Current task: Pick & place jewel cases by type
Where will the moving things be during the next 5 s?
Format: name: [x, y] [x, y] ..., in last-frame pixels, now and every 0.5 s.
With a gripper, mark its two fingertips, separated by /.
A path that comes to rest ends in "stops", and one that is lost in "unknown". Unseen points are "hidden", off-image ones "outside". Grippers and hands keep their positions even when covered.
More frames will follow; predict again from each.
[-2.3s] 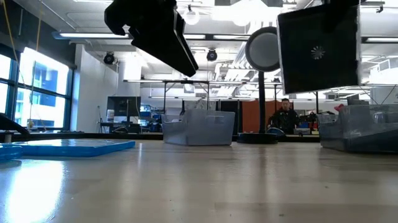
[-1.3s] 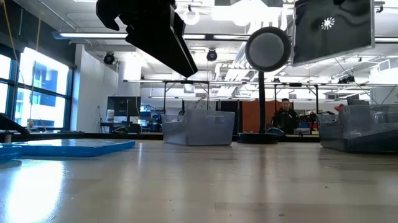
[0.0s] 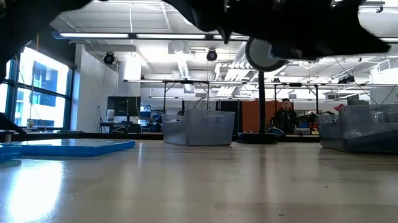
black CD jewel case: [300, 19] [300, 21] [301, 24] [307, 31] [317, 47] [323, 62] [313, 70] [300, 81] [294, 94] [305, 122] [307, 129]
dark translucent plastic bin: [368, 128] [368, 128] [363, 128] [335, 119] [309, 121] [295, 128] [295, 128] [297, 128] [302, 128] stops
left gripper: [390, 48]/[386, 45] [376, 92]/[372, 88] [364, 120]/[361, 115] [338, 134]/[340, 128] [316, 125]/[316, 119] [292, 103]/[288, 97] [239, 62]/[238, 59] [192, 20]/[197, 19] outside outside outside
right gripper: outside [305, 3]/[308, 0] [306, 5]/[309, 2] [313, 13]/[316, 10] [323, 30]/[326, 27] [328, 46]/[331, 42] [316, 55]/[320, 52] [300, 69]/[303, 66] [291, 83]/[295, 80] [289, 73]/[286, 68] [290, 46]/[286, 42]

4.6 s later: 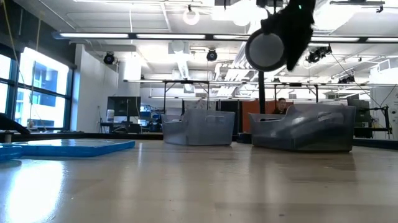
blue translucent disc case: [73, 147] [73, 147] [73, 147] [73, 147] [73, 147] [73, 148] [73, 149] [72, 149] [65, 152] [58, 154] [54, 156]
left gripper: outside outside outside [60, 61]/[63, 57] [22, 114]/[32, 113] [14, 135]/[34, 136] [31, 141]/[50, 138] [44, 146]/[65, 141] [23, 151]/[49, 144] [10, 145]/[27, 136] [4, 140]/[13, 131]
right gripper: [289, 71]/[285, 66] [290, 40]/[287, 37] [291, 45]/[289, 40] [205, 57]/[199, 51] [142, 116]/[136, 109] [115, 121]/[111, 116] [126, 118]/[121, 115] [135, 116]/[130, 113] [128, 124]/[123, 118] [122, 137]/[117, 128] [117, 148]/[111, 136]

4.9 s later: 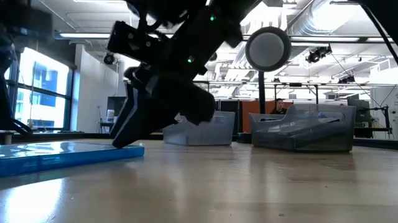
blue translucent disc case: [53, 156] [61, 157] [70, 159] [78, 162] [82, 164] [84, 165] [96, 163] [90, 164] [96, 165] [102, 147] [98, 119]
left gripper: [0, 139]/[10, 130] [19, 142]/[27, 136] [57, 136]/[62, 133] [57, 146]/[65, 143] [62, 149]/[70, 146] [70, 149]/[76, 144] [71, 146]/[75, 139] [55, 154]/[65, 144] [70, 154]/[85, 140] [68, 128]/[82, 115] [87, 101]/[96, 96]
right gripper: [116, 147]/[111, 136] [122, 150]/[111, 134] [137, 136]/[129, 115] [153, 138]/[146, 120] [166, 147]/[160, 134] [176, 159]/[170, 154] [193, 158]/[200, 154] [205, 168]/[213, 164] [202, 169]/[206, 165] [202, 169]/[205, 165] [185, 153]/[185, 148]

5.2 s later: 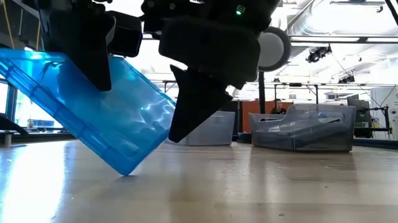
blue translucent disc case: [93, 105] [111, 103] [194, 66] [180, 87] [186, 93] [191, 98] [203, 119] [199, 123] [197, 126] stops
left gripper: [99, 90]/[106, 90] [107, 94]/[113, 94] [189, 66]/[195, 64] [175, 87]/[180, 85] [180, 93]/[185, 89] [185, 99]/[190, 93] [191, 99]/[203, 92] [157, 84]/[172, 84] [129, 72]/[148, 78] outside outside
right gripper: [175, 142]/[171, 138] [211, 125]/[206, 121] [262, 43]/[258, 40] [267, 37]/[264, 33] [277, 33]/[273, 29] [287, 30]/[283, 26] [303, 24]/[290, 26] [331, 35]/[314, 38] [331, 49]/[312, 53] [218, 78]/[212, 75] [183, 84]/[179, 80]

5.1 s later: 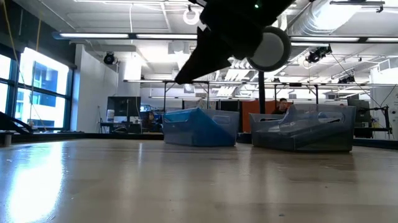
blue translucent disc case: hidden hidden hidden [84, 151] [84, 151] [84, 151] [84, 151] [84, 151] [88, 151] [100, 150] [117, 148]
left gripper: outside outside outside [70, 82]/[75, 82] [70, 107]/[74, 104] [77, 120]/[83, 114] [77, 123]/[84, 115] [77, 128]/[85, 120] [72, 143]/[79, 137] [72, 143]/[79, 134] [79, 140]/[88, 126]
right gripper: [180, 84]/[175, 80] [178, 90]/[172, 84] [176, 95]/[169, 87] [174, 101]/[165, 93] [166, 118]/[157, 112] [168, 134]/[161, 130] [168, 144]/[163, 140] [161, 149]/[157, 145] [160, 149]/[156, 144] [163, 149]/[158, 145] [180, 144]/[175, 139]

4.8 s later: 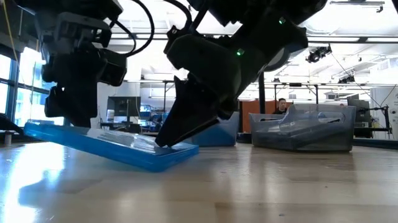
light translucent plastic bin: [201, 128] [201, 128] [201, 128] [201, 128] [201, 128] [201, 128] [201, 128] [201, 128] [201, 128] [201, 128] [191, 128]
blue translucent disc case: [113, 146] [123, 152] [130, 155] [132, 153] [138, 132] [147, 111] [146, 123] [192, 64] [195, 41] [187, 99] [193, 116]
left gripper: [82, 135]/[90, 119] [75, 147]/[85, 136] [81, 150]/[93, 142] [92, 153]/[103, 140] [132, 127]/[140, 119] [152, 97]/[158, 95] [141, 114]/[146, 115] [185, 65]/[192, 63] [183, 51]/[188, 50] [178, 97]/[182, 93] [177, 109]/[184, 105]
right gripper: [161, 147]/[156, 142] [209, 140]/[204, 134] [216, 151]/[212, 145] [209, 160]/[205, 154] [204, 160]/[199, 155] [201, 162]/[197, 156] [225, 114]/[221, 110] outside outside [261, 14]/[256, 9] [259, 53]/[255, 48]

